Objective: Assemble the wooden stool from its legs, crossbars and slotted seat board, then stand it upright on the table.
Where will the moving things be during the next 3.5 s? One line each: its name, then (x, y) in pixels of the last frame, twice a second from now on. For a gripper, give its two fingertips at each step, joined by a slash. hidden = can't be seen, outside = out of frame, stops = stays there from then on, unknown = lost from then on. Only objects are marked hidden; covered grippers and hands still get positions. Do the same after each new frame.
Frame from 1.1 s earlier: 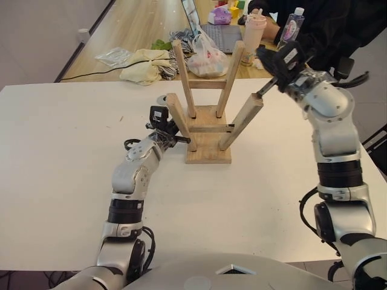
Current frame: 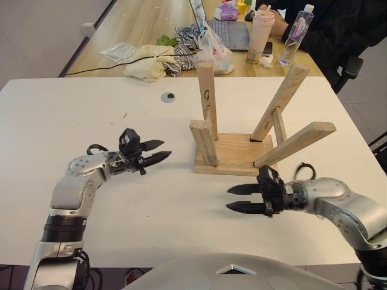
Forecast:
wooden stool: (246, 129) (243, 126) (239, 124) (229, 123) (215, 118) stops
left gripper: (172, 152)/(164, 142) (189, 154)/(182, 143) (206, 157)/(200, 143) (201, 145)/(196, 140) (187, 121)/(184, 124) (183, 123)/(180, 123) (182, 131)/(178, 125) (181, 138)/(176, 126)
right gripper: (226, 206)/(227, 191) (239, 185)/(242, 172) (252, 163)/(256, 152) (252, 150)/(255, 144) (241, 123)/(243, 126) (239, 126)/(242, 126) (240, 137)/(244, 132) (240, 146)/(246, 137)

